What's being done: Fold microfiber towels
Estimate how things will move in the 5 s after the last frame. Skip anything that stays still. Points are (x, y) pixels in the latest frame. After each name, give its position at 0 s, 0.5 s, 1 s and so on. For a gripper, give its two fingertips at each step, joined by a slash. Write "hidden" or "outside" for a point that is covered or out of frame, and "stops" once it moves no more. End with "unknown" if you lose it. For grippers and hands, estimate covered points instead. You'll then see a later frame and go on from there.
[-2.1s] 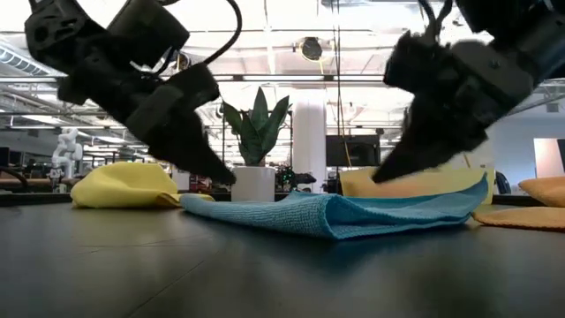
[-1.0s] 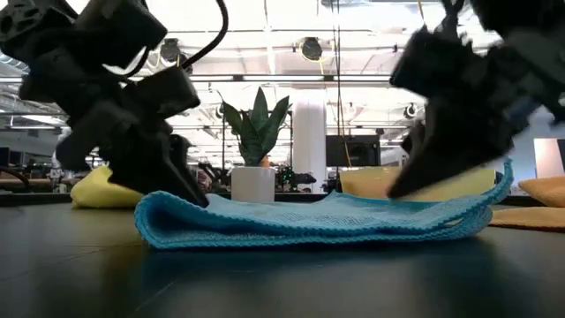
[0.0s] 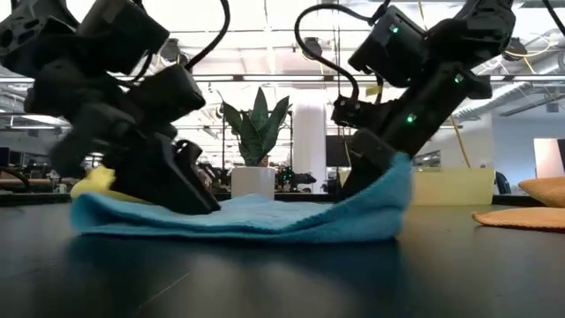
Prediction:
blue microfiber towel: (251, 218) (257, 218) (264, 218) (269, 217) (269, 217) (270, 217) (269, 199) (266, 187) (267, 187) (272, 175) (272, 175)
left gripper: (210, 213)/(220, 209) (215, 192)/(223, 187) (220, 171)/(226, 165) (194, 150)/(198, 141) (50, 132)/(62, 117) (38, 161)/(66, 154) (114, 120)/(131, 114) (162, 90)/(168, 83) (161, 87)/(166, 79) (158, 64)/(162, 57) (176, 73)/(180, 67)
right gripper: (340, 208)/(335, 203) (350, 208)/(345, 203) (359, 208)/(355, 203) (365, 191)/(361, 185) (357, 121)/(353, 112) (368, 118)/(363, 110) (443, 148)/(417, 146) (506, 197)/(462, 190) (504, 194)/(474, 184) (445, 135)/(435, 128) (376, 104)/(370, 99)

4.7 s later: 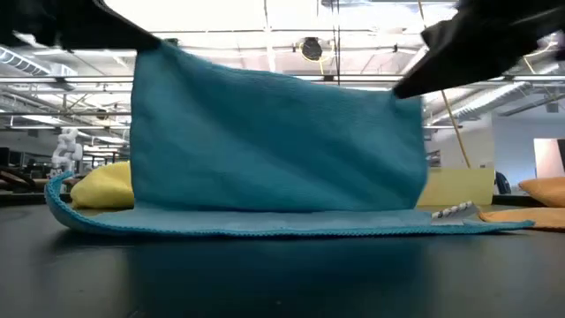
blue microfiber towel: (275, 165) (269, 182) (274, 188) (274, 187) (278, 207) (278, 211) (278, 216) (282, 220) (286, 218) (283, 226) (254, 225)
left gripper: (156, 49)/(161, 42) (189, 90)/(193, 85) (155, 110)/(161, 103) (107, 108)/(114, 99) (93, 186)/(104, 177) (107, 172)/(118, 165) (121, 157)/(132, 153) (74, 194)/(95, 189) (47, 217)/(74, 207) (131, 170)/(143, 161) (120, 188)/(130, 182)
right gripper: (400, 98)/(394, 90) (359, 109)/(354, 104) (424, 126)/(415, 118) (461, 130)/(452, 121) (471, 160)/(458, 151) (476, 175)/(457, 169) (481, 190)/(456, 188) (521, 160)/(500, 154) (400, 194)/(391, 189) (363, 149)/(356, 141) (346, 197)/(339, 192)

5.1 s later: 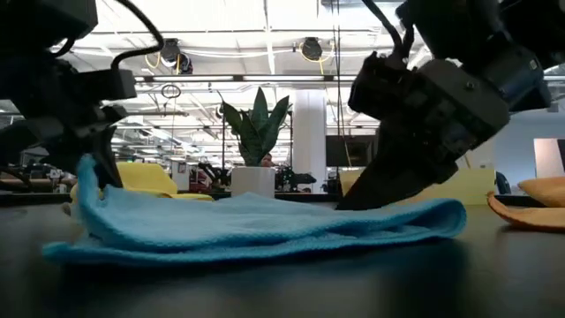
blue microfiber towel: (247, 224) (247, 224) (247, 224) (258, 220) (261, 219) (261, 219) (261, 219) (259, 218) (248, 209) (242, 194) (238, 200)
left gripper: (111, 196)/(122, 191) (139, 162)/(145, 157) (131, 187)/(139, 181) (139, 187)/(145, 182) (180, 163)/(193, 159) (186, 186)/(208, 184) (187, 198)/(202, 195) (199, 193)/(205, 190) (203, 175)/(207, 171) (194, 149)/(198, 142) (153, 156)/(166, 149)
right gripper: (342, 212)/(335, 208) (294, 176)/(289, 170) (263, 197)/(257, 194) (314, 202)/(307, 198) (338, 187)/(331, 182) (335, 189)/(327, 185) (327, 195)/(315, 191) (318, 197)/(302, 191) (305, 176)/(300, 172) (320, 137)/(316, 131) (342, 172)/(336, 162)

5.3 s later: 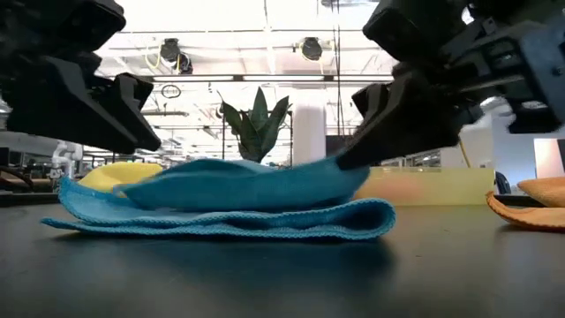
blue microfiber towel: (237, 204) (237, 206) (239, 201) (240, 192) (234, 189) (237, 188) (236, 180) (235, 179) (235, 183) (247, 196) (252, 201)
left gripper: (133, 153)/(160, 147) (168, 179)/(189, 167) (174, 167)/(186, 157) (175, 137)/(180, 129) (173, 127)/(179, 118) (182, 123)/(187, 114) (192, 97)/(198, 88) (192, 94)/(198, 85) (187, 99)/(194, 88) (165, 112)/(177, 93) (153, 148)/(175, 135)
right gripper: (343, 170)/(336, 161) (344, 170)/(339, 161) (352, 174)/(347, 163) (363, 175)/(348, 167) (356, 168)/(332, 155) (339, 175)/(328, 161) (353, 125)/(347, 115) (338, 151)/(329, 136) (324, 187)/(320, 162) (339, 167)/(344, 148) (347, 164)/(357, 145)

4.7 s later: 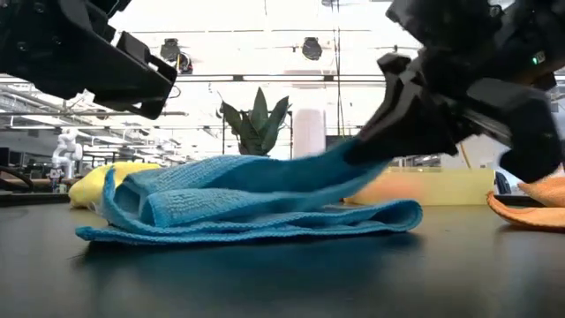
blue microfiber towel: (252, 201) (252, 201) (263, 199) (268, 198) (275, 198) (272, 206) (270, 209) (277, 198) (284, 181) (284, 179) (309, 170)
left gripper: (156, 117)/(169, 95) (151, 169)/(179, 163) (119, 195)/(157, 178) (150, 192)/(177, 170) (177, 184)/(199, 166) (180, 170)/(199, 160) (176, 142)/(197, 136) (222, 109)/(240, 104) (298, 81)/(306, 73) (325, 119)/(316, 110) (303, 148)/(290, 135)
right gripper: (345, 158)/(354, 142) (349, 168)/(358, 148) (365, 158)/(374, 137) (364, 154)/(375, 133) (372, 146)/(371, 128) (456, 152)/(386, 135) (445, 164)/(389, 142) (373, 133)/(364, 112) (321, 78)/(331, 64) (332, 70)/(341, 57) (353, 47)/(361, 35)

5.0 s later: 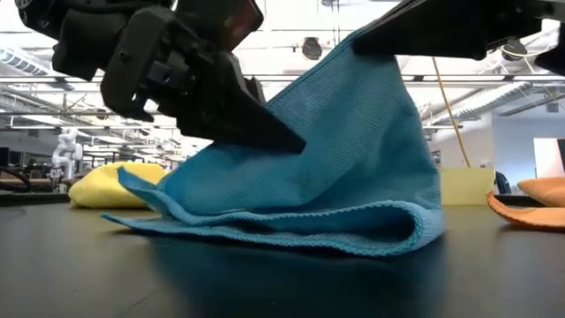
blue microfiber towel: (309, 170) (292, 162) (275, 155) (258, 148) (266, 166) (280, 173) (288, 175) (279, 170) (270, 147) (273, 152) (262, 169)
left gripper: (303, 148)/(290, 135) (266, 118)/(257, 107) (230, 89)/(224, 79) (193, 59)/(191, 51) (221, 112)/(220, 104) (221, 162)/(222, 154) (213, 180)/(215, 173) (201, 155)/(203, 148) (182, 118)/(184, 111) (119, 39)/(124, 31) (150, 73)/(154, 65)
right gripper: (353, 47)/(361, 35) (345, 38)/(353, 28) (336, 29)/(344, 21) (328, 19)/(335, 13) (330, 78)/(335, 71) (340, 100)/(345, 92) (347, 103)/(354, 94) (340, 93)/(346, 84) (326, 70)/(332, 64) (350, 0)/(355, 0) (342, 33)/(346, 30)

